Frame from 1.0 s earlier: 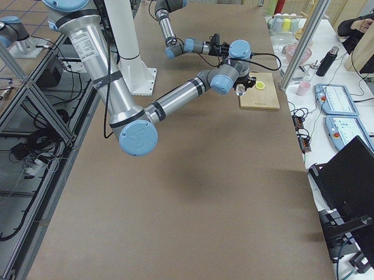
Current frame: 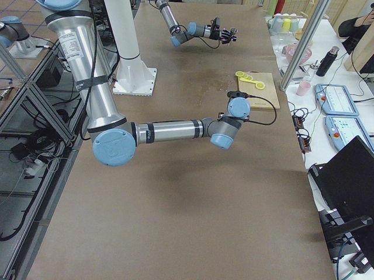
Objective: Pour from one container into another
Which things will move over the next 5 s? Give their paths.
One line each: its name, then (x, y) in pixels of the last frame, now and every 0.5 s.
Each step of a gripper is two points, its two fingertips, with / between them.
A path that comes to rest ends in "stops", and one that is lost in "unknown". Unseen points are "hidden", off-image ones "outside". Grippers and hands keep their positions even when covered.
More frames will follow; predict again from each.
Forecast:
metal jigger: (233, 36) (227, 30) (219, 30) (211, 32) (210, 33) stops
robot's left gripper: (235, 37)/(235, 39) (230, 32)/(230, 33) (220, 30)/(220, 31) (214, 33)/(215, 34) (214, 34)/(214, 35) (213, 34)/(214, 36) (210, 33)/(213, 39) (207, 30)/(209, 36) (205, 27)/(206, 33) (202, 26)/(202, 33) (202, 32)/(202, 41)
robot's right gripper: (227, 121)/(236, 122) (224, 128)/(233, 128) (227, 130)/(236, 130) (222, 135)/(231, 134) (221, 136)/(229, 136) (221, 136)/(229, 135) (219, 135)/(232, 134) (218, 134)/(233, 134) (219, 134)/(234, 133) (221, 135)/(237, 134) (228, 134)/(245, 134)

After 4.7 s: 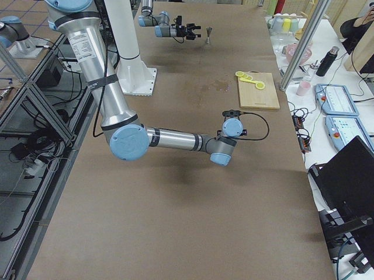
robot's left gripper: (201, 28)/(201, 35) (203, 35)/(203, 44) (214, 31)/(213, 42) (222, 29)/(221, 39) (221, 30)/(220, 38) (226, 26)/(223, 31) (225, 14)/(220, 19) outside/(210, 4) outside outside outside
robot's right gripper: (224, 135)/(240, 134) (231, 131)/(248, 132) (238, 124)/(254, 129) (256, 128)/(271, 139) (262, 138)/(274, 153) (264, 149)/(272, 166) (250, 158)/(254, 177) (237, 160)/(238, 180) (230, 159)/(229, 179) (221, 170)/(219, 190) (221, 170)/(219, 191)

